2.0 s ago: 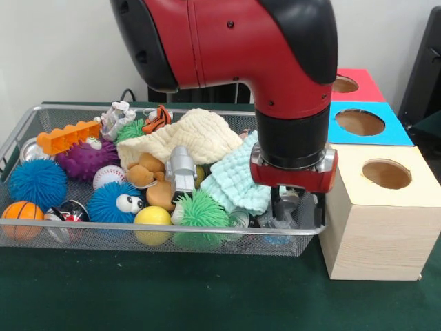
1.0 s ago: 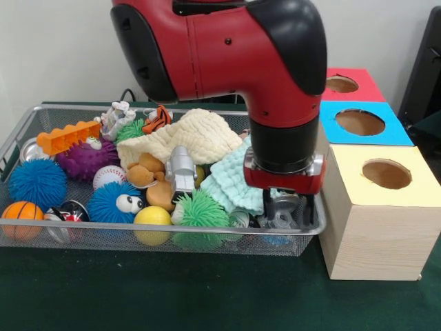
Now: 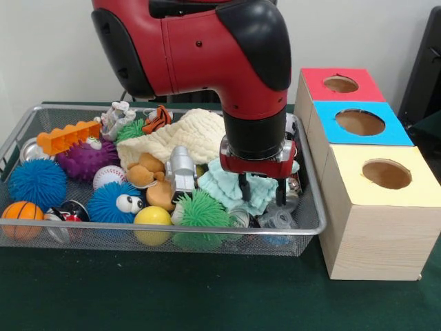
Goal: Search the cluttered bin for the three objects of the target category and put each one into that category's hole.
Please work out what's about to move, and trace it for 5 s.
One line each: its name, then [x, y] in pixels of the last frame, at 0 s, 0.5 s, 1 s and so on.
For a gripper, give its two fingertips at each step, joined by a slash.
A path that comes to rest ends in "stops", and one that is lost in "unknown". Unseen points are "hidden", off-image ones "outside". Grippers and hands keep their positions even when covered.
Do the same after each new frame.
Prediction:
black two-finger gripper: [247, 201]/[281, 205] [263, 201]/[300, 203] [267, 200]/[303, 202] [269, 201]/[305, 203] [268, 209]/[304, 212] [268, 212]/[304, 214] [267, 214]/[304, 217] [266, 218]/[302, 222] [264, 222]/[299, 226] [259, 227]/[295, 230] [259, 227]/[295, 231]

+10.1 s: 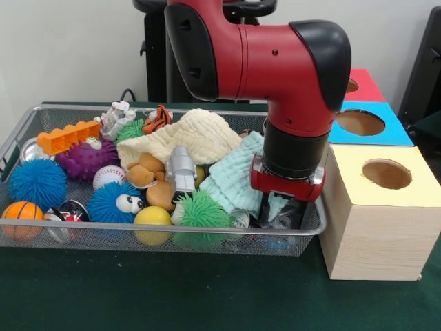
crushed clear plastic bottle: [280, 230] [282, 225] [284, 209] [286, 206] [288, 203] [287, 208] [281, 217] stops
light blue cloth: [245, 177] [246, 175] [249, 170] [251, 169] [252, 169] [255, 171] stops
black two-finger gripper: [263, 223]/[296, 230] [267, 217]/[298, 224] [278, 198]/[302, 204] [281, 193]/[305, 200] [284, 190]/[308, 197] [295, 180]/[315, 185] [310, 163]/[321, 166] [310, 150]/[322, 153] [300, 156]/[311, 159] [293, 174]/[304, 178] [295, 190]/[306, 194]

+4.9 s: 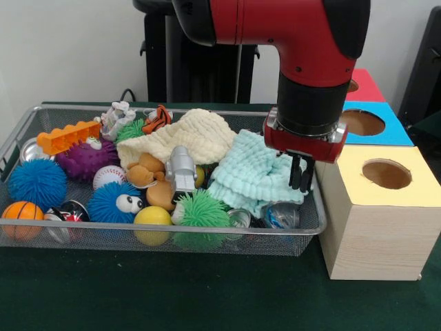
crushed clear plastic bottle: [281, 217] [281, 217] [281, 217] [283, 218] [277, 219] [273, 222] [269, 222] [270, 214] [277, 204] [282, 200] [283, 199]
black two-finger gripper: [294, 188]/[305, 192] [298, 208]/[309, 212] [296, 215]/[307, 219] [264, 226]/[301, 234] [255, 231]/[292, 239] [251, 235]/[288, 243] [247, 236]/[284, 244] [250, 229]/[286, 236] [258, 222]/[292, 229] [263, 220]/[297, 228] [263, 220]/[297, 228]

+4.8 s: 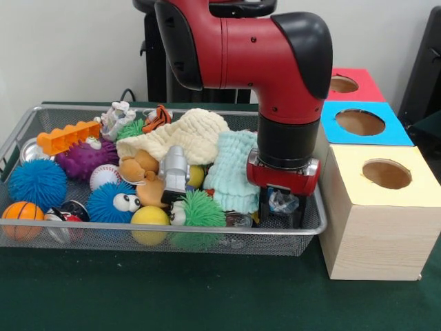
crushed clear plastic bottle: [283, 199] [283, 198] [282, 193] [281, 190] [281, 189] [281, 190] [280, 190] [280, 190] [279, 191] [279, 195] [280, 199]
black two-finger gripper: [263, 220]/[297, 228] [263, 219]/[296, 227] [261, 212]/[294, 222] [260, 206]/[293, 218] [259, 205]/[291, 218] [259, 204]/[290, 218] [258, 204]/[289, 218] [258, 204]/[288, 220] [257, 205]/[287, 222] [258, 208]/[287, 228] [260, 214]/[290, 232]

